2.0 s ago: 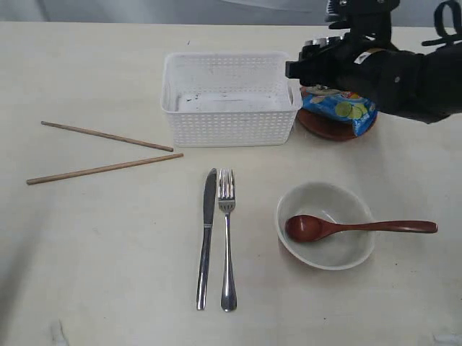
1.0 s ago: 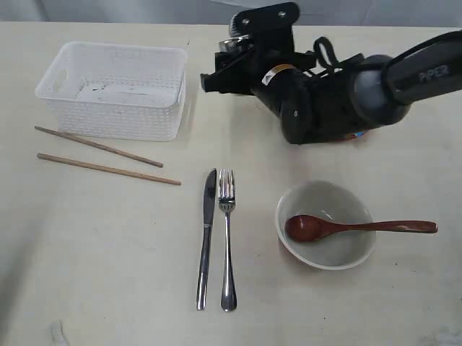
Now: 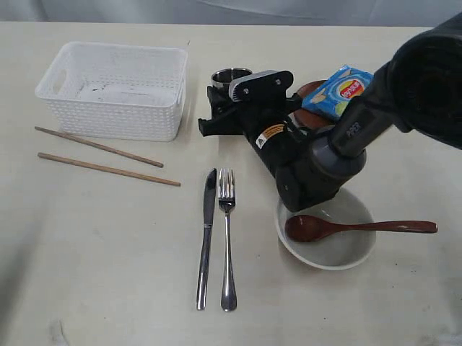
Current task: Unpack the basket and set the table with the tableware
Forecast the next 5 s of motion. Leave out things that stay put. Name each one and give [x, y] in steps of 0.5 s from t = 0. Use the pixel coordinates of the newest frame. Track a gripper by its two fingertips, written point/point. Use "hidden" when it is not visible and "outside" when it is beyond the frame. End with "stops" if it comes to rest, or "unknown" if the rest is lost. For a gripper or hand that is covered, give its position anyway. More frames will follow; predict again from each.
steel cup: [233, 98] [239, 102] [240, 103] [245, 104] stops
blue chip bag: [348, 99] [348, 99] [348, 99] [348, 99] [348, 99] [348, 99] [348, 99] [348, 99] [348, 99] [345, 99] [336, 101]
robot's right gripper: [214, 92]/[252, 82] [220, 96]/[257, 87] [219, 97]/[257, 87] [223, 110]/[270, 99] [224, 97]/[272, 85] [225, 71]/[279, 61] [226, 79]/[226, 79] [326, 70]/[336, 72] [423, 70]/[443, 80] [394, 110]/[395, 110] [369, 111]/[369, 111]

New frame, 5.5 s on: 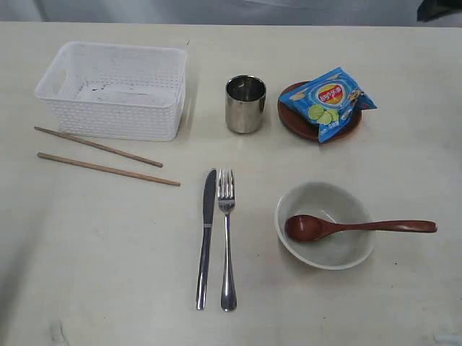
robot's left gripper: outside outside outside outside outside outside outside outside outside [112, 171]/[114, 179] [125, 165]/[125, 198]
robot's right gripper: [422, 14]/[422, 14] outside outside outside outside outside stops

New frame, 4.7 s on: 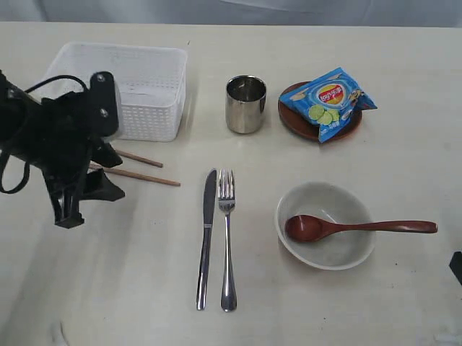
wooden chopstick: [109, 169] [109, 169] [109, 169] [109, 169] [110, 169] [107, 171] [99, 183] [139, 186] [255, 222] [325, 227] [328, 227]
robot's left gripper: [122, 164]/[123, 197] [125, 162]/[125, 194] [127, 180]/[125, 206] [98, 184]/[91, 207] [106, 156]/[99, 178] [99, 175]/[98, 179] [87, 180]/[85, 183] [116, 171]/[117, 174] [270, 224]/[274, 224] [338, 227]/[342, 226] [325, 229]/[346, 228]

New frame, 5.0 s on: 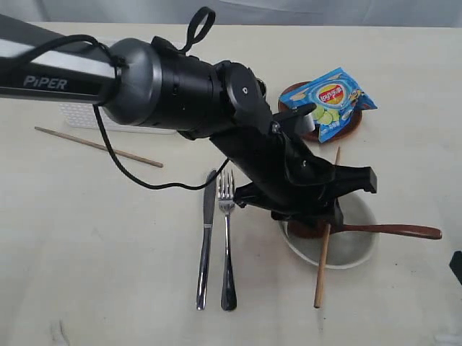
white plastic basket: [118, 85] [118, 85] [118, 85] [118, 85] [118, 85] [118, 85] [120, 84] [134, 84] stops
robot's left gripper: [323, 228]/[348, 226] [322, 212]/[353, 211] [246, 143]/[270, 162] [132, 123]/[131, 150] [154, 152]/[143, 173] [143, 155]/[140, 161] [118, 178]/[118, 178] [132, 129]/[125, 156] [64, 128]/[55, 153] [66, 127]/[61, 149] [65, 141]/[64, 143]

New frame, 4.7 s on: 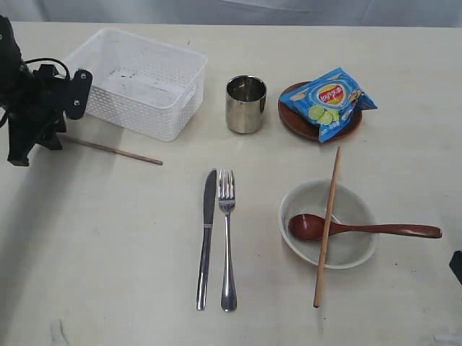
wooden chopstick: [97, 147] [100, 146] [105, 167] [160, 152] [249, 174] [286, 191] [294, 199] [298, 206] [296, 211] [302, 221] [315, 216]
robot's left gripper: [66, 134]/[61, 150] [62, 147]/[61, 149] [41, 164]/[39, 167] [109, 113]/[107, 116] [235, 117]/[232, 119] [283, 121]/[280, 122] [293, 124]/[289, 124] [303, 142]/[300, 143] [307, 155]/[304, 155] [313, 168]/[311, 168] [324, 162]/[322, 162]

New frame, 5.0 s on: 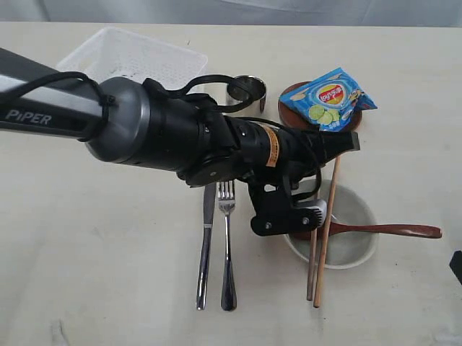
wooden chopstick: [315, 216] [316, 219] [317, 221] [318, 221] [319, 221] [321, 223] stops
robot's left gripper: [324, 162]/[322, 162] [325, 163]/[322, 163] [327, 168]/[325, 168] [326, 172]/[323, 173] [327, 171]/[325, 172] [327, 172]/[325, 172] [342, 166]/[313, 175] [334, 72]/[326, 108] [298, 41]/[327, 37] [158, 112]/[174, 118] [259, 180]/[288, 193]

